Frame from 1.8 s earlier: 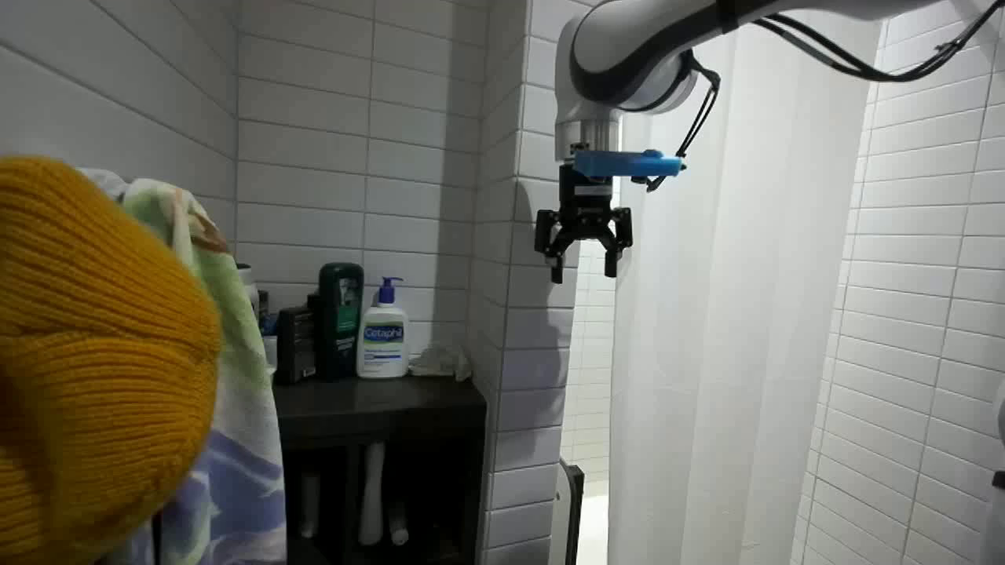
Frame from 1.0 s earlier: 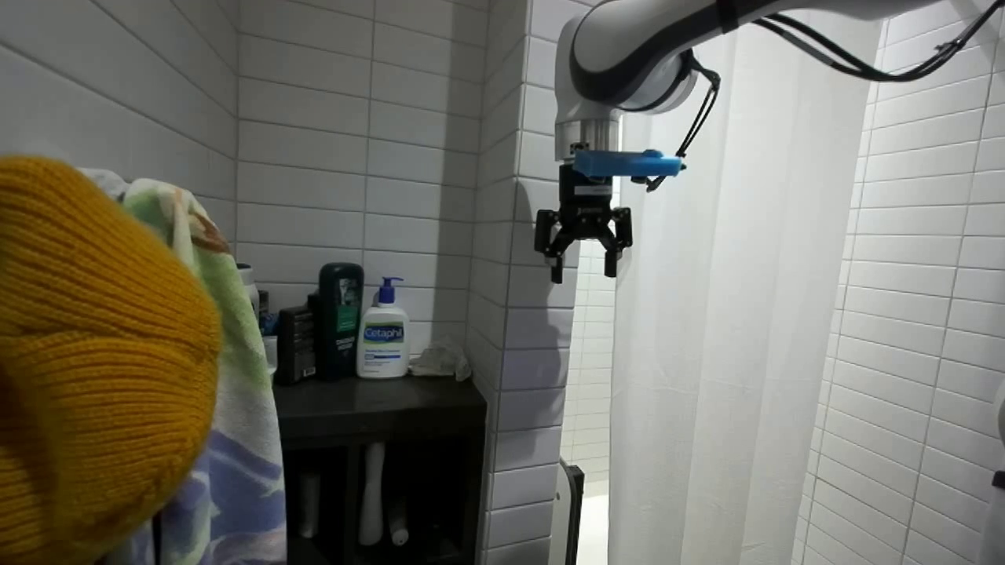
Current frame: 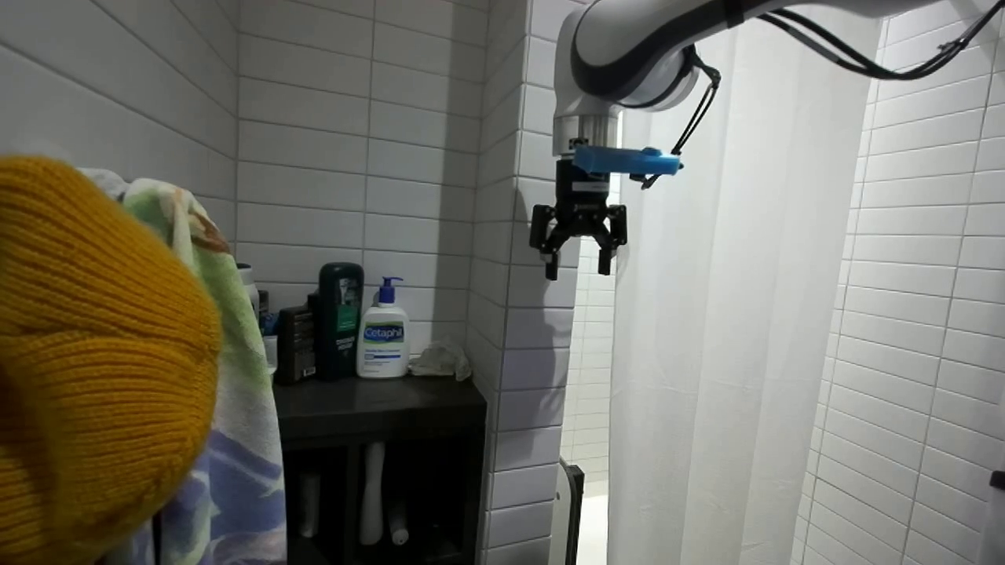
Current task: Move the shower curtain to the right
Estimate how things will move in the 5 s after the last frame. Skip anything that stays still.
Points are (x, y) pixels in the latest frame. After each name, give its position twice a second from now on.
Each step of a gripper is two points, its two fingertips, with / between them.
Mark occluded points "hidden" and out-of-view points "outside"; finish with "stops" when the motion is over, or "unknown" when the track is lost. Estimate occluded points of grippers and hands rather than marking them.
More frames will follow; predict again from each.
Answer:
gripper: (602, 277)/(554, 282) (623, 286)/(576, 290) (682, 305)/(634, 313) (728, 326)/(674, 335) (728, 328)/(673, 335) (702, 313)/(649, 316) (700, 277)/(648, 283) (725, 266)/(674, 268) (746, 268)/(697, 263) (741, 266)/(696, 255) (717, 276)/(678, 261)

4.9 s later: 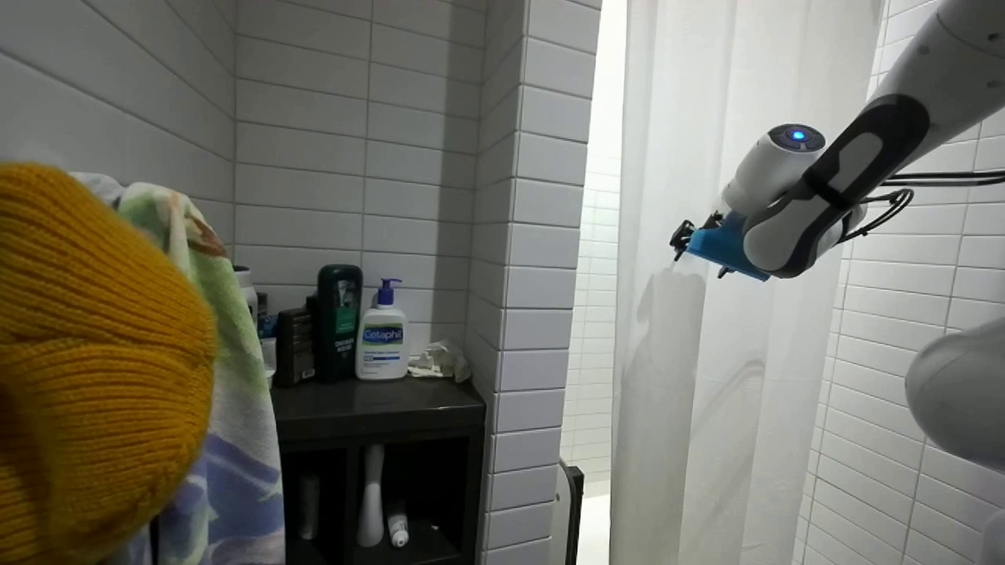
white shower curtain: (730, 279) (736, 279) (746, 281) (765, 285) (793, 289) (818, 290) (847, 295) (861, 296) (846, 292) (831, 287) (810, 287)
gripper: (719, 275)/(679, 260) (711, 272)/(686, 264) (735, 245)/(733, 245) (776, 248)/(775, 248) (822, 248)/(821, 249) (851, 249)/(850, 249) (903, 242)/(902, 242) (936, 237)/(935, 237) (918, 238)/(917, 239) (889, 237)/(879, 240) (859, 237)/(827, 245)

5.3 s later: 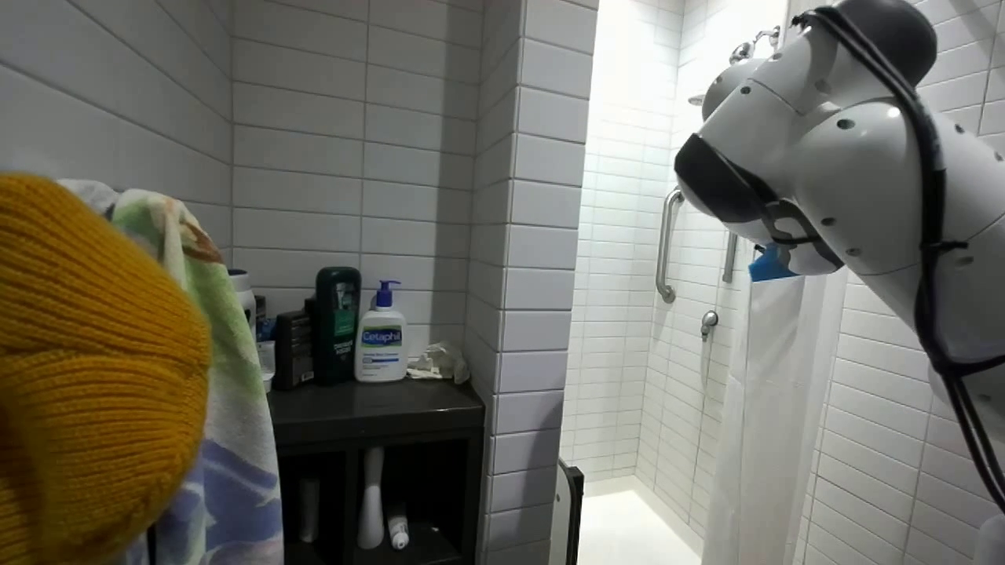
white shower curtain: (798, 289) (786, 292) (795, 292) (811, 288) (813, 286) (809, 286) (805, 286) (803, 286) (806, 286) (814, 286) (823, 284)
gripper: (832, 242)/(789, 250) (785, 251)/(740, 255) (745, 258)/(702, 259) (724, 250)/(707, 252) (732, 244)/(726, 245) (744, 234)/(715, 240) (734, 211)/(691, 220) (753, 201)/(708, 210) (784, 208)/(740, 216) (790, 213)/(748, 220) (794, 230)/(776, 233)

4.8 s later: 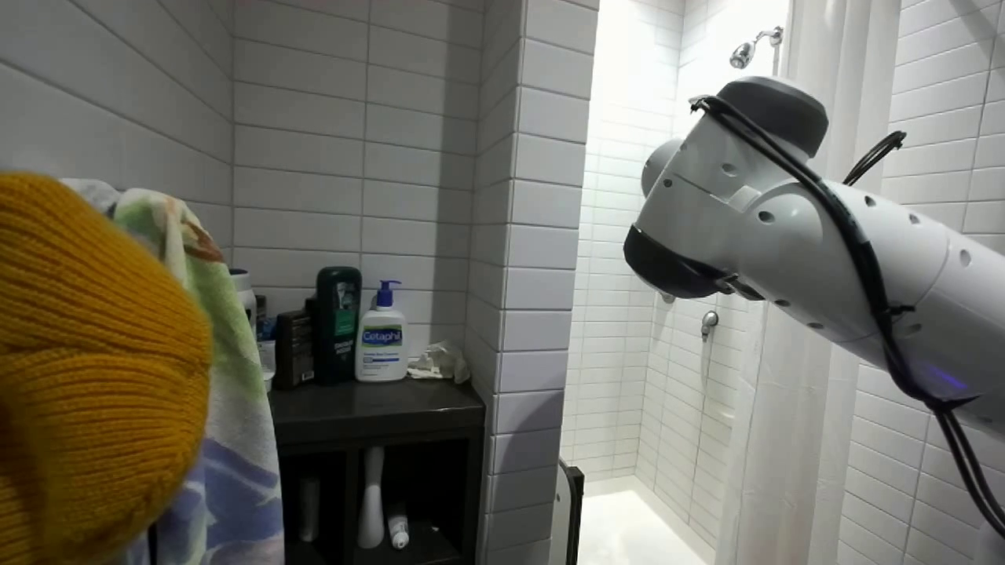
white shower curtain: (818, 286) (831, 282) (843, 278) (864, 286) (881, 299) (852, 297) (812, 291) (794, 293) (808, 293) stops
gripper: (790, 223)/(760, 228) (810, 235)/(806, 236) (865, 234)/(865, 234) (940, 227)/(939, 227) (957, 224)/(956, 225) (916, 235)/(898, 239) (858, 237)/(817, 244) (773, 240)/(730, 245) (726, 250)/(683, 250) (698, 279)/(656, 273) (662, 329)/(620, 318)

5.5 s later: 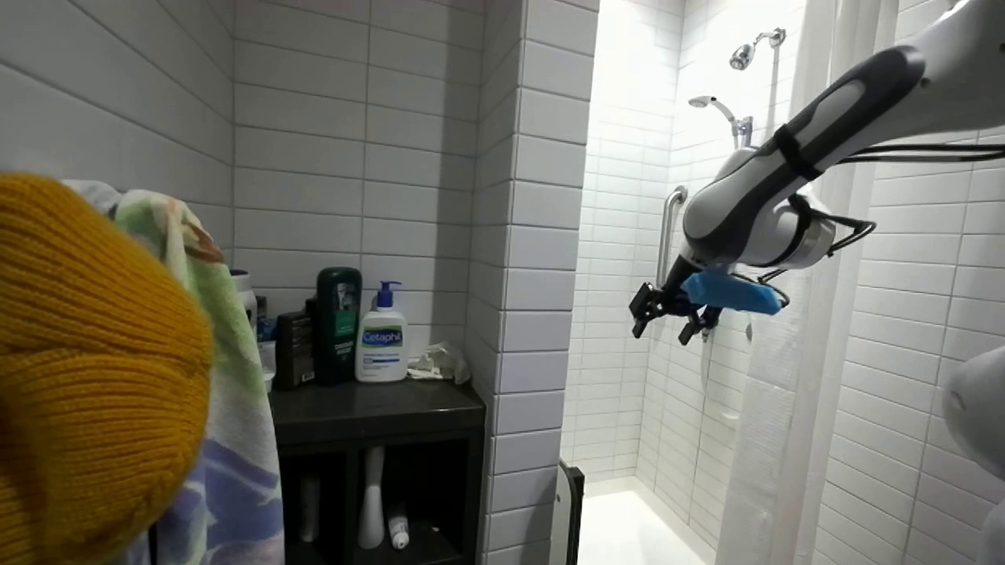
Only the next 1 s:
gripper: (681, 342)/(638, 336) (713, 310)/(671, 308) (711, 298)/(669, 296)

